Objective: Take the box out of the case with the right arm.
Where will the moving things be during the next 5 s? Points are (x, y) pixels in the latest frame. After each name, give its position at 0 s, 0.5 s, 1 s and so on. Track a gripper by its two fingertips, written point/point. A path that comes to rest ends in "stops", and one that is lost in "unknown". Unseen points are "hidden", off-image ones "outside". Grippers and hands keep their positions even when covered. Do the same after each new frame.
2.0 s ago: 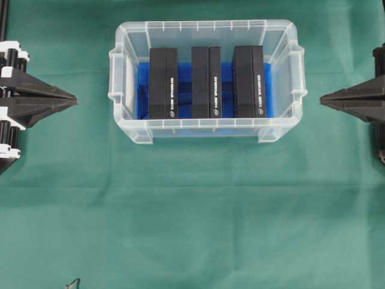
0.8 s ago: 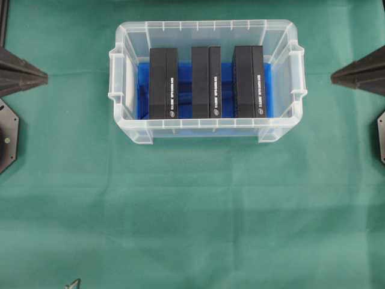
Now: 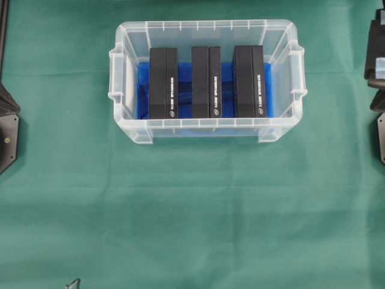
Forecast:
robot's right gripper: (378, 112)/(378, 110) (377, 111)/(379, 110) outside (380, 73)/(382, 73) (368, 58)/(370, 58) (349, 56)/outside (347, 56)/outside (334, 56)/(382, 54) (253, 59)/(300, 57) (188, 64)/(234, 61) (179, 61)/(225, 58)

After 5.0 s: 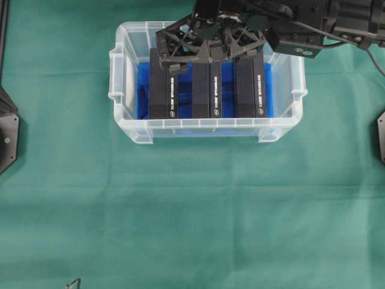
robot's right gripper: (179, 61)/(225, 58) (181, 62)/(227, 58) (181, 62)/(227, 58) (182, 62)/(228, 58) (182, 62)/(228, 59) (181, 63)/(227, 60) (185, 74)/(228, 73) (185, 89)/(225, 90) (185, 90)/(225, 90) (196, 88)/(224, 90) (194, 87)/(222, 88)

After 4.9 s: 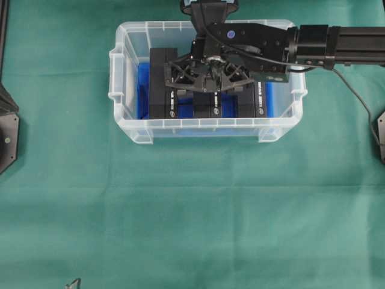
black camera box: (208, 84) (212, 70) (215, 54) (219, 49) (220, 49) (220, 48) (220, 48) (216, 67) (217, 114) (221, 169) (219, 189)
robot's right gripper: (194, 88)/(222, 89) (196, 72)/(227, 74) (195, 50)/(231, 52) (202, 43)/(239, 46) (202, 43)/(239, 46) (202, 42)/(239, 45) (202, 42)/(239, 45) (201, 51)/(238, 54) (196, 107)/(234, 110) (201, 169)/(240, 171) (200, 187)/(239, 189)

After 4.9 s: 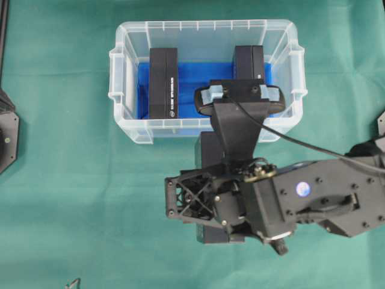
black camera box: (220, 187) (217, 196) (216, 198) (215, 198) (213, 198) (211, 200) stops
robot's right gripper: (201, 186)/(240, 189) (199, 194)/(236, 196) (199, 200)/(231, 202) (200, 199)/(230, 200) (196, 197)/(231, 199) (193, 197)/(235, 200) (196, 185)/(242, 189) (202, 185)/(249, 187) (268, 187)/(315, 189) (325, 175)/(373, 177) (327, 125)/(373, 125)

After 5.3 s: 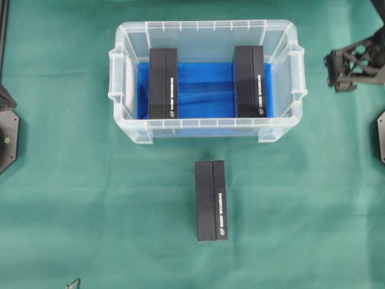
robot's right gripper: (334, 84)/(380, 84) (337, 74)/(383, 74) (333, 72)/(379, 72) (245, 62)/(291, 59) (151, 76)/(196, 72) (135, 79)/(180, 75) stops

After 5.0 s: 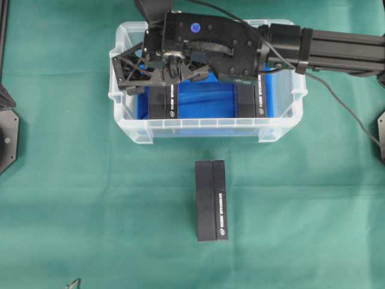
black camera box: (164, 85) (164, 85) (165, 85) (164, 85) (165, 85) (167, 84) (169, 83) (169, 72) (170, 58) (172, 52) (172, 52)
robot's right gripper: (137, 77)/(183, 73) (142, 83)/(184, 81) (146, 87)/(188, 85) (145, 89)/(185, 87) (146, 90)/(184, 90) (151, 91)/(180, 92) (154, 89)/(183, 90) (150, 68)/(184, 71) (148, 46)/(186, 51) (150, 41)/(190, 46) (150, 41)/(189, 46)

